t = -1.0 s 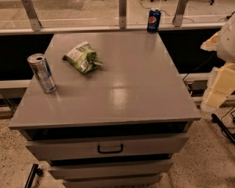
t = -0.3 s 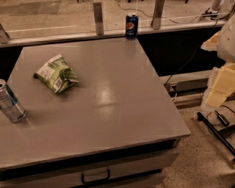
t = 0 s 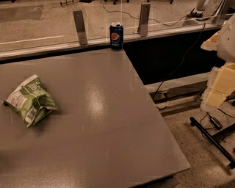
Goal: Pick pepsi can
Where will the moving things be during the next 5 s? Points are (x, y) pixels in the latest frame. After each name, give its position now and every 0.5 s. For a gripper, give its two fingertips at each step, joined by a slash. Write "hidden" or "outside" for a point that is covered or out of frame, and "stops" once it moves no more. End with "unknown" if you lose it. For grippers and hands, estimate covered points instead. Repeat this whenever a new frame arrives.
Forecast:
robot gripper with yellow fingers: (206, 109)/(202, 47) (199, 98)/(195, 39) (176, 71)/(177, 21) (156, 56)/(165, 11) (153, 55)/(163, 11) (145, 46)/(163, 9) (134, 36)/(159, 8) (128, 31)/(153, 9) (124, 29)/(149, 10) (121, 30)/(144, 11) (119, 31)/(142, 13)

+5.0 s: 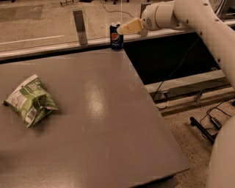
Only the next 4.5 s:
blue Pepsi can: (116, 36) (116, 36) (116, 36) (116, 36) (116, 36) (116, 36) (116, 36) (117, 36) (119, 34) (121, 31)
robot gripper with yellow fingers: (119, 31)/(142, 13) (117, 32)/(139, 14) (115, 32)/(136, 15) (111, 36)/(130, 19) (107, 40)/(124, 22) (106, 39)/(123, 23) (105, 38)/(119, 25) (108, 35)/(117, 27) (110, 33)/(118, 26) (113, 30)/(121, 23)

